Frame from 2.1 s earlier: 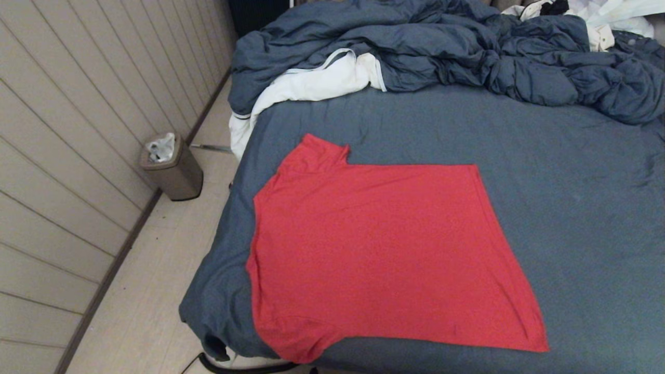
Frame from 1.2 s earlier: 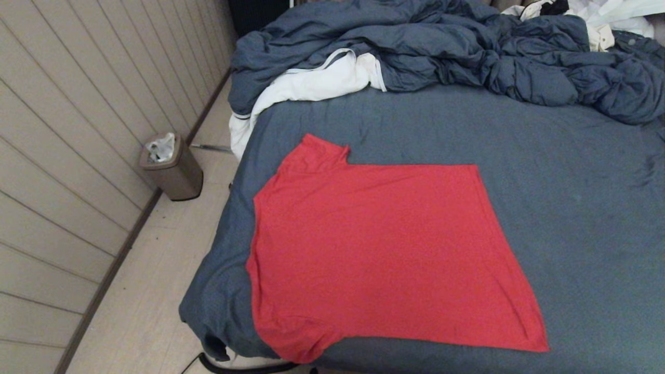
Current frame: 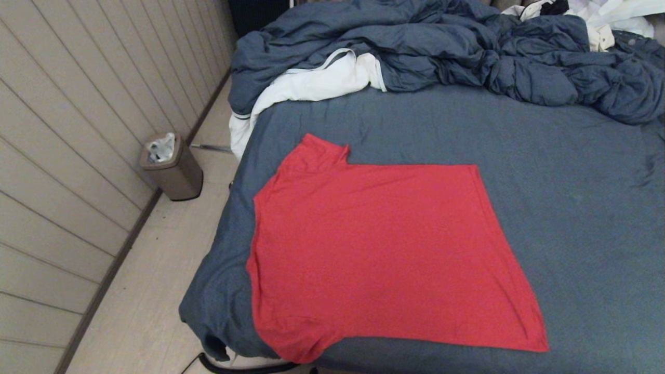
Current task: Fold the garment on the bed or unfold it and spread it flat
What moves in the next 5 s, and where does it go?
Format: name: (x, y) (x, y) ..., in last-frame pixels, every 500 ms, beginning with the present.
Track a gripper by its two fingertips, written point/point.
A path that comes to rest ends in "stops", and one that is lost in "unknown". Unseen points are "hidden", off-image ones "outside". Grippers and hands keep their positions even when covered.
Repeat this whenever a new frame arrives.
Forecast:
robot's left gripper: outside outside outside (28, 264)/(29, 264) (163, 302)/(164, 302) (235, 306)/(236, 306) (254, 302)/(254, 302) (262, 311)/(275, 312) (253, 321)/(285, 323) (247, 312)/(285, 316) (244, 316)/(286, 320)
robot's right gripper: outside outside outside outside (587, 320)/(589, 320) (520, 281)/(521, 282) (506, 298)/(508, 298) (513, 300)/(514, 300) stops

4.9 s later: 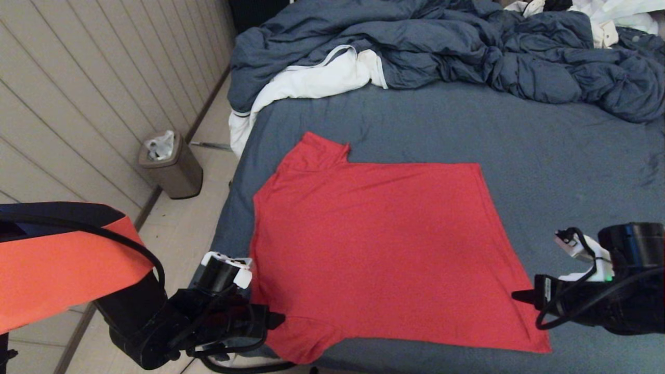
robot's left gripper: (244, 316)/(285, 320) (248, 313)/(283, 317) (267, 316)/(268, 316) (266, 315)/(267, 315) (265, 314)/(266, 314) (265, 316)/(266, 316) stops
robot's right gripper: (513, 301)/(515, 302) (514, 301)/(515, 302) (514, 302)/(515, 302) (519, 324)/(521, 324) (539, 354)/(548, 356) (544, 360)/(582, 368) (530, 363)/(577, 369) (516, 361)/(565, 365) (522, 358)/(551, 361) (535, 357)/(537, 357) (546, 360)/(547, 360)

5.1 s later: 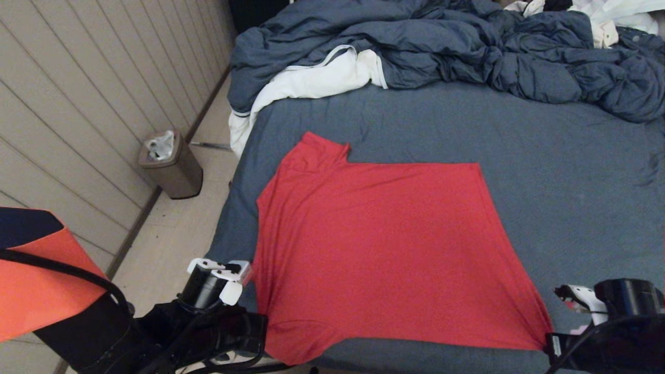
red t-shirt: (386, 253) (387, 258) (391, 268) (393, 281) (388, 271) (385, 261) (382, 252) (380, 245) stops
robot's left gripper: (265, 324)/(266, 324) (261, 336)/(262, 336) (255, 351)/(256, 351) (251, 373)/(252, 373) (256, 343)/(257, 343) (264, 314)/(265, 315) (261, 288)/(262, 288) (262, 276)/(263, 276) (265, 266)/(266, 266) (248, 260)/(273, 259) (229, 253)/(265, 250)
robot's right gripper: (548, 362)/(550, 362) outside outside outside (578, 370)/(580, 370) (560, 335)/(561, 336) (543, 315)/(545, 315) (531, 296)/(533, 296) (519, 286)/(525, 287) (509, 281)/(541, 287) (510, 271)/(554, 279)

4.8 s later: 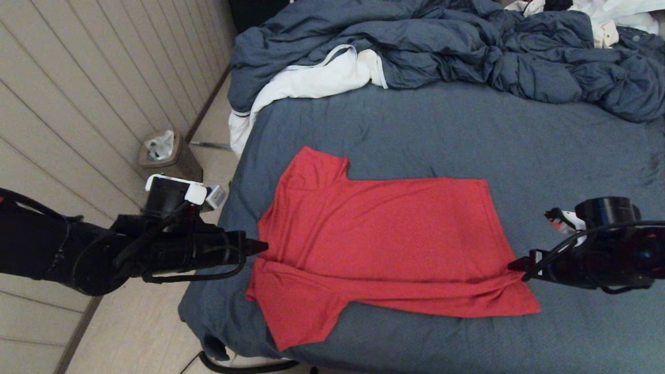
robot's left gripper: (236, 251)/(269, 249) (230, 269)/(270, 268) (238, 283)/(280, 283) (240, 286)/(283, 286) (240, 286)/(283, 286) (240, 287)/(283, 287) (245, 322)/(291, 332) (250, 342)/(296, 358) (245, 336)/(291, 350) (241, 329)/(285, 338) (244, 318)/(288, 320)
robot's right gripper: (509, 274)/(549, 281) (512, 284)/(539, 287) (498, 297)/(499, 297) (486, 303)/(487, 303) (475, 280)/(477, 280) (464, 257)/(465, 257) (477, 251)/(479, 251) (481, 256)/(482, 256) (481, 256)/(483, 256) stops

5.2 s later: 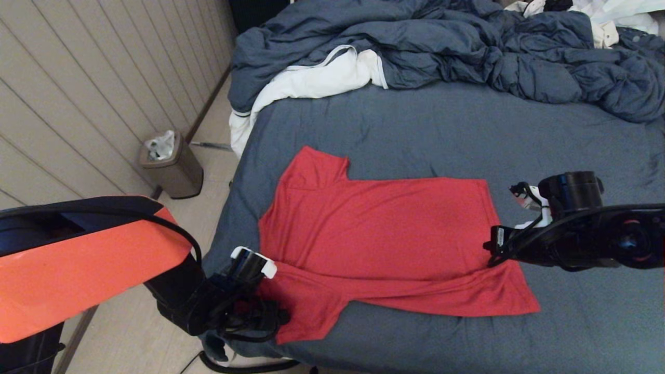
robot's left gripper: (244, 314)/(288, 316) (247, 313)/(280, 315) (262, 321)/(264, 321) (264, 319)/(265, 319) (266, 292)/(267, 292) (268, 296)/(269, 296) (256, 299)/(287, 304) (256, 304)/(298, 311) (262, 297)/(308, 304) (264, 296)/(312, 303) (275, 300)/(302, 304)

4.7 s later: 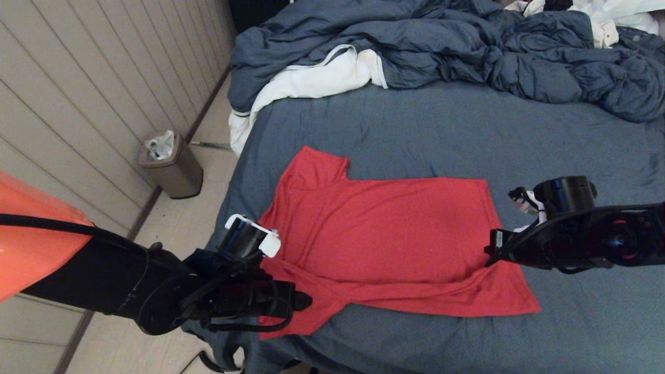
robot's left gripper: (264, 296)/(312, 303) (279, 301)/(299, 304) (287, 298)/(288, 298) (293, 265)/(294, 265) (296, 241)/(297, 242) (279, 228)/(280, 228) (280, 226)/(280, 226) (278, 230)/(283, 228) (256, 221)/(283, 211) (234, 250)/(272, 237) (237, 268)/(279, 258)

